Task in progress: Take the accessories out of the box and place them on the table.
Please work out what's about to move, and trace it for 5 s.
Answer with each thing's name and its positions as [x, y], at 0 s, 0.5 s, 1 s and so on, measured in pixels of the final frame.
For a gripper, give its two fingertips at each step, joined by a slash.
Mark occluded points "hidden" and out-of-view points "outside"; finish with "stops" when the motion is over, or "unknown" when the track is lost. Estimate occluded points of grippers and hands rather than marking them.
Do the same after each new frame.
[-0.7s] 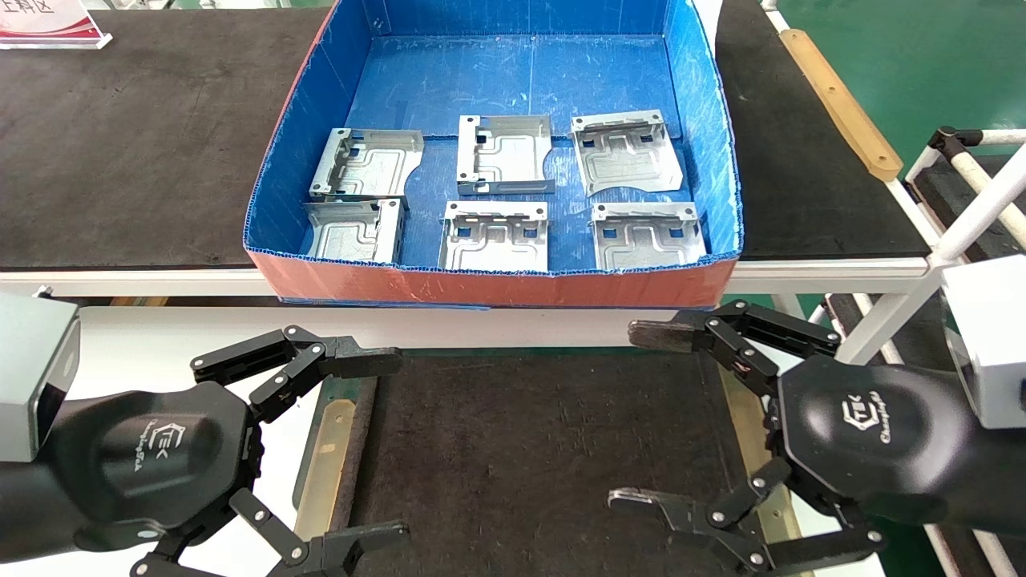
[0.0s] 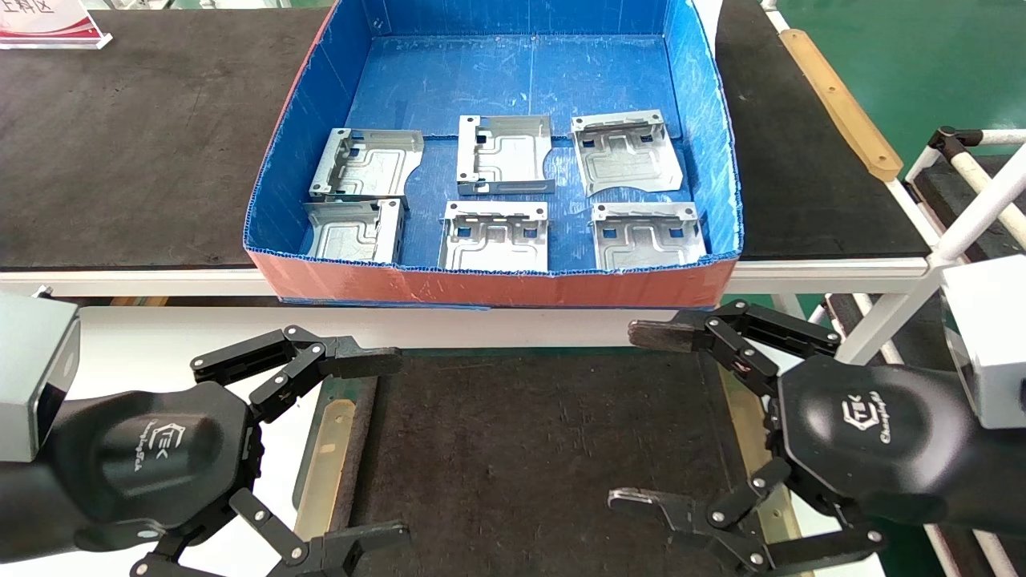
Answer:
robot's left gripper: [387, 481]/[382, 353] [410, 408]/[391, 311] [438, 281]/[401, 216] [461, 211]/[416, 161] [482, 172]/[433, 131] [490, 153]/[440, 118] [488, 151]/[438, 117] [487, 149]/[439, 117] [484, 145]/[448, 121] [477, 137]/[461, 127] [472, 126]/[465, 121]
robot's right gripper: [660, 475]/[665, 351] [660, 475]/[665, 351] [660, 475]/[665, 351] [660, 475]/[665, 351] [660, 475]/[665, 351] [660, 475]/[665, 351] [660, 475]/[665, 351] [660, 475]/[665, 351] [655, 467]/[660, 355] [642, 442]/[647, 372] [636, 416]/[638, 393]

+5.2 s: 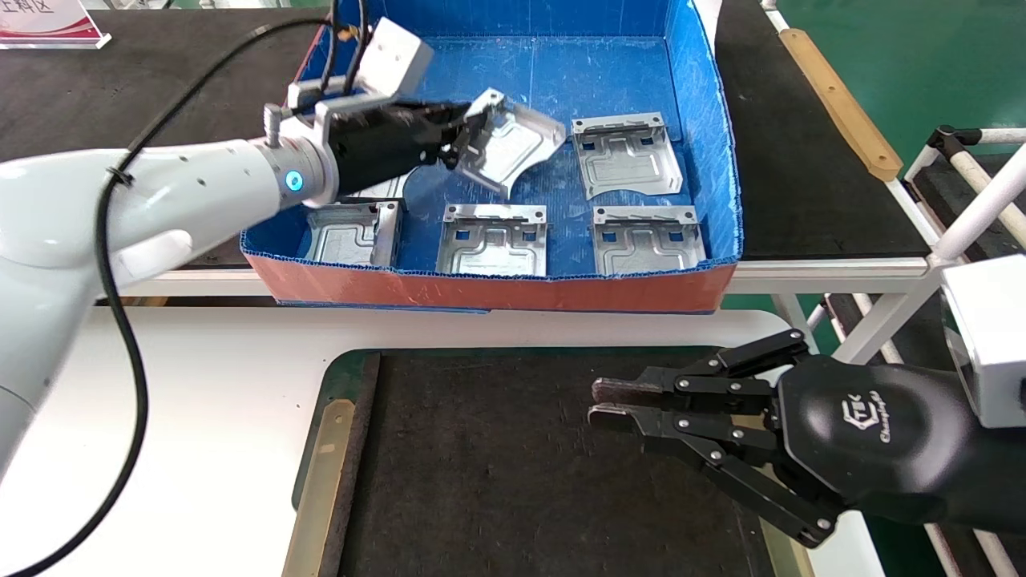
silver metal bracket: [510, 143] [519, 90] [531, 180] [520, 343] [546, 500] [610, 495] [651, 467] [665, 443] [674, 445] stops
robot's left gripper: [471, 109]/[464, 104] [484, 55]/[477, 47] [510, 115]/[506, 101] [513, 257]/[512, 241] [555, 408]/[556, 392] [607, 434]/[606, 422] [649, 412]/[648, 402] [655, 398]/[653, 388] [664, 402]/[662, 393] [662, 400]/[659, 390] [663, 407]/[657, 386]
robot's right gripper: [636, 412]/[637, 397] [637, 421]/[639, 389] [644, 447]/[649, 369] [656, 469]/[662, 354] stops

